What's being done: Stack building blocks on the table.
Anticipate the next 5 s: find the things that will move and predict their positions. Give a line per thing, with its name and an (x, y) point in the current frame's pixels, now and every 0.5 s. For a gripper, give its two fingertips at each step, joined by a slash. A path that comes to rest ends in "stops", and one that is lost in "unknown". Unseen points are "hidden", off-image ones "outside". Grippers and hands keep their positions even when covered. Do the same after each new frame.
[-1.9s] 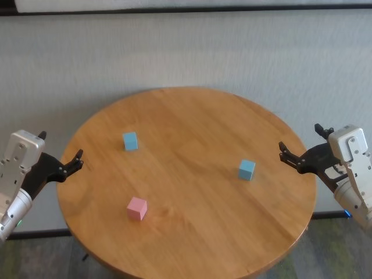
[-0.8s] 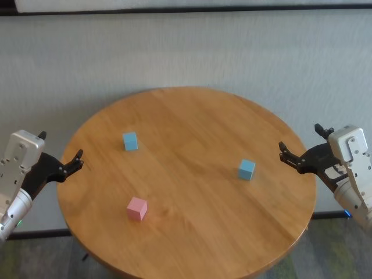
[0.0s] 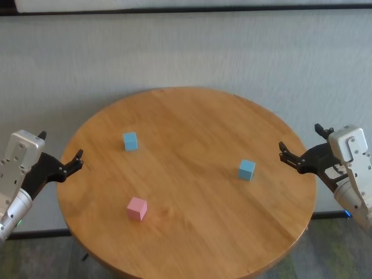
robot's left gripper: (41, 132)/(76, 149) (42, 132)/(76, 150) (59, 139)/(92, 158) (85, 153)/(116, 172) (102, 170)/(132, 188) (111, 182)/(140, 200) (119, 188)/(147, 207) (123, 192)/(150, 211) (121, 195)/(149, 213) stops

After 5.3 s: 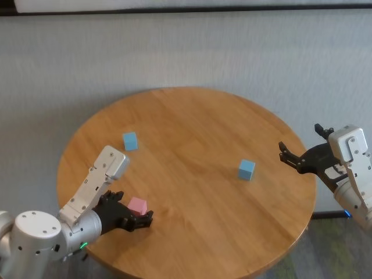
pink cube: (137, 209) (137, 209) (137, 209) (136, 208) (133, 201) (133, 175) (146, 166) (161, 173) (166, 176) (168, 177) (169, 179)
robot's left gripper: (120, 196)/(148, 214) (121, 196)/(148, 214) (122, 197)/(147, 213) (127, 200)/(144, 211) (126, 196)/(138, 203) (127, 170)/(138, 177) (140, 154)/(151, 162) (154, 165)/(165, 173) (159, 170)/(169, 178) (161, 171)/(171, 178) (162, 171)/(173, 180)

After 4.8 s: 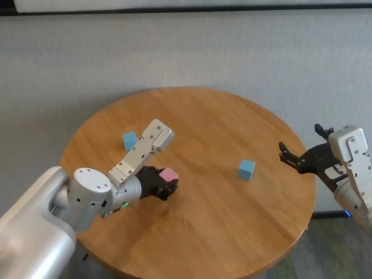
robot's left gripper: (162, 171)/(172, 179) (159, 167)/(174, 178) (139, 146)/(163, 162) (106, 133)/(135, 149) (99, 132)/(128, 148) (101, 133)/(130, 149) stops
robot's right gripper: (279, 145)/(312, 129) (279, 145)/(312, 129) (279, 145)/(312, 129) (279, 145)/(311, 129) (273, 151)/(304, 135) (259, 160)/(288, 145) (246, 166)/(273, 151) (236, 170)/(263, 154) (233, 168)/(260, 153) stops

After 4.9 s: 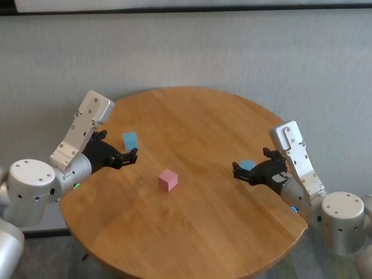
blue cube: (246, 170) (246, 170) (246, 170) (246, 170) (246, 170) (246, 170) (246, 170) (247, 168) (247, 167) (241, 166) (213, 164)
robot's right gripper: (232, 167)/(260, 154) (232, 169)/(259, 155) (231, 170)/(259, 158) (230, 171)/(258, 158) (228, 170)/(256, 157) (228, 171)/(256, 159) (229, 172)/(256, 160) (232, 171)/(253, 161) (236, 169)/(250, 162) (228, 165)/(242, 158) (201, 163)/(215, 154)

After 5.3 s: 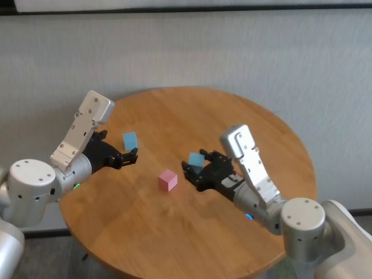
blue cube: (196, 163) (176, 167) (172, 168) (170, 168) (168, 169) (167, 170) (168, 169) (169, 169) (168, 170) stops
robot's right gripper: (182, 166)/(197, 157) (163, 170)/(177, 160) (158, 170)/(172, 160) (156, 171)/(170, 161) (154, 172)/(168, 162) stops

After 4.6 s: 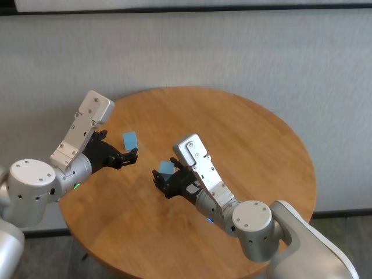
robot's left gripper: (102, 133)/(131, 149) (102, 133)/(131, 149) (102, 133)/(131, 149) (102, 133)/(131, 149) (102, 133)/(131, 149) (102, 133)/(131, 149) (102, 133)/(131, 149) (98, 121)/(127, 137) (89, 113)/(118, 130) (95, 120)/(123, 137) (104, 127)/(132, 144)
robot's right gripper: (154, 173)/(168, 163) (154, 174)/(168, 164) (153, 174)/(168, 163) (150, 174)/(171, 159) (152, 161)/(180, 144) (181, 136)/(211, 122) (208, 128)/(239, 113) stops

